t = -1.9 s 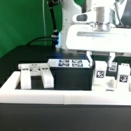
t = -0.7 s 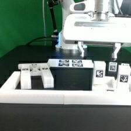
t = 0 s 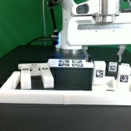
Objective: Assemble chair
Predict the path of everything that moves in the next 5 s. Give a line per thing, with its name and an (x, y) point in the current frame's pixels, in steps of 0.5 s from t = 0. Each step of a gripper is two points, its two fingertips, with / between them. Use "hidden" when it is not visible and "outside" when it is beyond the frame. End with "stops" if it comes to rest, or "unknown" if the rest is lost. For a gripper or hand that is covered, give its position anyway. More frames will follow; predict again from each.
white chair leg: (99, 73) (99, 73) (98, 73) (98, 73) (99, 73) (101, 74) (102, 74) stops
white chair leg: (124, 78) (124, 78) (123, 78) (123, 78) (124, 78) (125, 78) (126, 78) stops
gripper: (91, 61)/(114, 61) (87, 64)/(110, 63) (87, 67)/(107, 67) (92, 67)/(103, 67) (95, 66)/(104, 68) (98, 66)/(104, 69) (97, 65)/(106, 69) (92, 66)/(113, 69) (91, 67)/(115, 68) (92, 68)/(112, 67) (97, 68)/(107, 67)

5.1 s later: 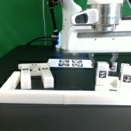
white chair leg: (103, 74) (103, 74) (104, 74) (105, 74) (105, 74) (104, 74) (104, 75) (104, 75) (105, 76) stops
gripper: (97, 67)/(108, 67) (99, 67)/(108, 69) (100, 67)/(110, 70) (93, 68)/(116, 70) (94, 69)/(117, 68) (94, 70)/(114, 68) (98, 69)/(109, 69) (99, 69)/(110, 70) (101, 69)/(110, 71) (101, 69)/(109, 71) (94, 69)/(117, 71)

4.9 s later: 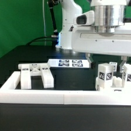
gripper: (95, 68)/(117, 71) (92, 70)/(115, 70) (93, 71)/(113, 69) (96, 71)/(108, 69) (97, 70)/(108, 70) (99, 70)/(109, 72) (99, 69)/(113, 72) (95, 68)/(119, 70) (94, 70)/(117, 69) (94, 71)/(113, 69) (99, 70)/(108, 69)

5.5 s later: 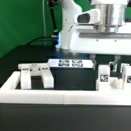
gripper: (99, 69)/(109, 70) (99, 69)/(110, 70) (95, 68)/(115, 71) (93, 68)/(117, 70) (93, 70)/(115, 69) (95, 70)/(111, 69) (99, 70)/(107, 69) (98, 70)/(108, 70) (98, 68)/(109, 69) (93, 64)/(116, 66) (94, 62)/(117, 64)

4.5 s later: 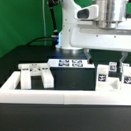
white chair leg: (102, 78) (102, 78) (102, 78) (102, 78) (102, 78) (102, 78) (100, 77) (98, 67) (97, 58) (93, 63) (87, 69)
white chair seat: (114, 87) (114, 87) (114, 87) (114, 87) (114, 87) (114, 87) (111, 86) (110, 77) (109, 68) (105, 70) (99, 70)
white chair leg: (128, 79) (128, 79) (128, 79) (128, 79) (128, 79) (128, 79) (125, 79) (124, 69) (123, 59) (119, 65) (111, 72)
gripper: (93, 64)/(116, 66) (94, 62)/(117, 64) (96, 63)/(118, 65) (95, 72)/(116, 73) (92, 79)/(113, 81) (91, 83)/(112, 85) (97, 84)/(105, 85) (96, 82)/(104, 83) (94, 65)/(103, 65) (91, 64)/(99, 65) (87, 59)/(95, 60)

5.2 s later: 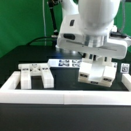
white chair leg: (85, 71) (79, 74) (80, 76) (81, 78) (83, 80) stops
white chair seat: (97, 70) (91, 69) (92, 68) (92, 67) stops
white chair leg: (109, 75) (101, 78) (102, 79) (102, 80) stops
gripper: (85, 58)/(93, 59) (80, 55)/(88, 57) (78, 53)/(86, 55) (71, 57)/(89, 60) (67, 60)/(87, 62) (67, 59)/(87, 62) (67, 65)/(88, 66) (65, 66)/(87, 67) (61, 65)/(84, 66) (49, 67)/(70, 65) (42, 67)/(63, 65)

